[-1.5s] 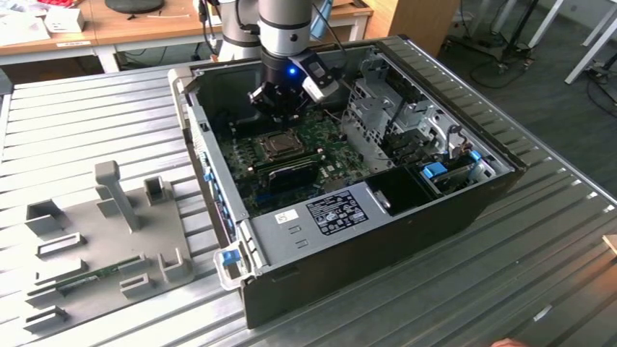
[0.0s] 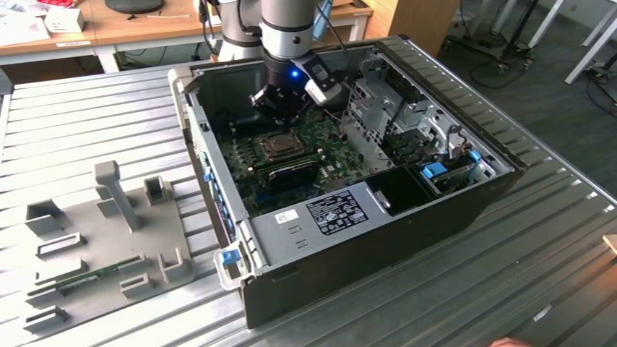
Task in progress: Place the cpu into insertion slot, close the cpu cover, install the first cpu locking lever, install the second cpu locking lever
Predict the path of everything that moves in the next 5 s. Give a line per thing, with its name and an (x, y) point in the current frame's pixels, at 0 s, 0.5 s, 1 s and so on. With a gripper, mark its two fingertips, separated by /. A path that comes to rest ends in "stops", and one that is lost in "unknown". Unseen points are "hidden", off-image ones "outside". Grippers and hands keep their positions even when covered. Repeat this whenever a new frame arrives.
gripper: (286, 130)/(286, 130) (287, 132)/(287, 132) (289, 135)/(289, 135) (290, 136)/(289, 136) (290, 137)/(290, 137) (287, 138)/(287, 138) (284, 139)/(284, 139) stops

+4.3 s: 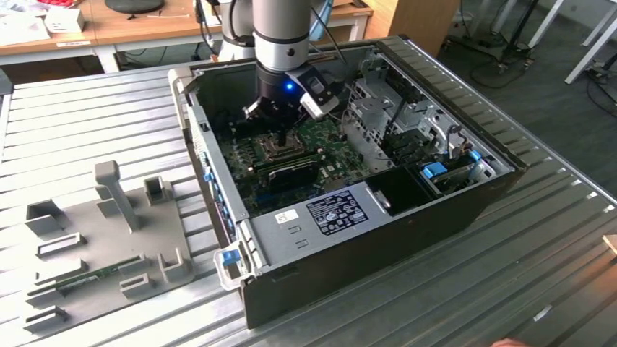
gripper: (282, 142)/(282, 142) (282, 142)/(282, 142) (280, 144)/(280, 144) (279, 145)/(279, 145) (279, 145)/(279, 145) (279, 147)/(278, 147) (278, 149)/(278, 149) (277, 151)/(277, 151) stops

